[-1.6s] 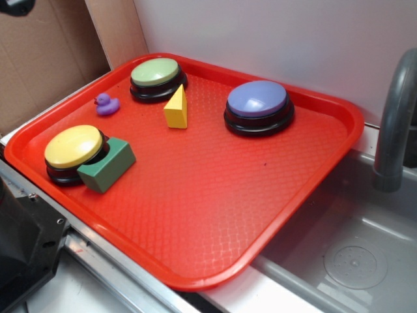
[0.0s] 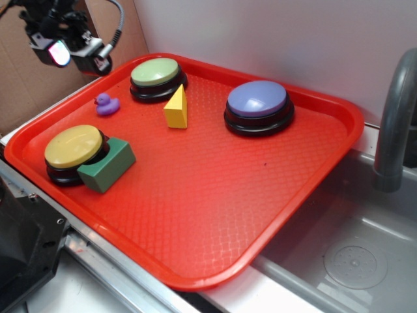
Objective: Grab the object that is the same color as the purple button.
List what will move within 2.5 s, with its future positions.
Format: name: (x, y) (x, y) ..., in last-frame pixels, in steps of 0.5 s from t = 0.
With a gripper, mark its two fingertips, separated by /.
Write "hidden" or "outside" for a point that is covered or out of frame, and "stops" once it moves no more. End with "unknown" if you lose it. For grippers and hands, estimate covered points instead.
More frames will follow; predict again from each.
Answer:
purple rubber duck: (107, 105) (107, 105) (108, 105) (110, 104) (98, 95) (97, 69)
robot's right gripper: (68, 65)/(101, 72) (85, 88)/(118, 97) (94, 107)/(125, 117) (104, 105)/(128, 113) (97, 109)/(119, 115) (97, 72)/(120, 77)

